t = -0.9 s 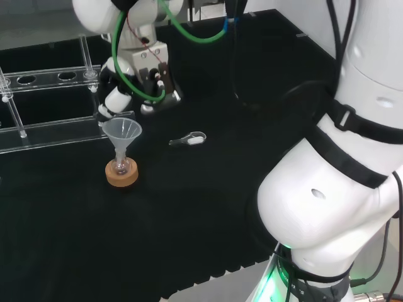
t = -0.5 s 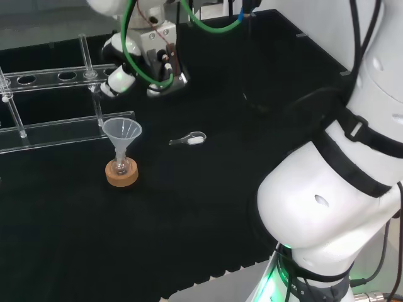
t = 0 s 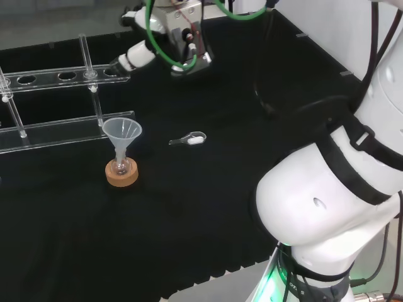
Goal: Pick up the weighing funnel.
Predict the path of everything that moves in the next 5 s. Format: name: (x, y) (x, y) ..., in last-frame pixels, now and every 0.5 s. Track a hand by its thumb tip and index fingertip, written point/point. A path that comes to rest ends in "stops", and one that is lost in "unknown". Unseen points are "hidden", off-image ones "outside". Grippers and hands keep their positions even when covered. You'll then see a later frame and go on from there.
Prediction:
white five-fingered robot hand: (112, 67)/(123, 21) (137, 77)/(145, 29) (154, 97)/(162, 53) (166, 109)/(176, 70) (169, 123)/(180, 85) (171, 138)/(182, 101) (174, 146)/(184, 109) (178, 153)/(186, 116) (182, 154)/(191, 118) (185, 152)/(193, 119) (186, 155)/(195, 123)

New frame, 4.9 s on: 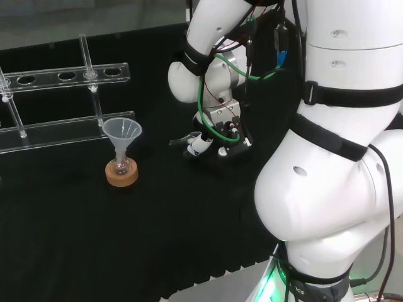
clear glass weighing funnel with white powder: (190, 139) (190, 139) (190, 139) (190, 139) (190, 138) (188, 141) (189, 140) (190, 140) (190, 135) (188, 123) (186, 120)
white five-fingered robot hand: (186, 155)/(195, 123) (185, 155)/(195, 124) (183, 154)/(195, 125) (183, 154)/(195, 126) (184, 153)/(194, 130) (183, 154)/(192, 133) (184, 152)/(193, 133) (186, 151)/(193, 133) (187, 145)/(193, 128) (186, 133)/(191, 116) (184, 130)/(190, 113)

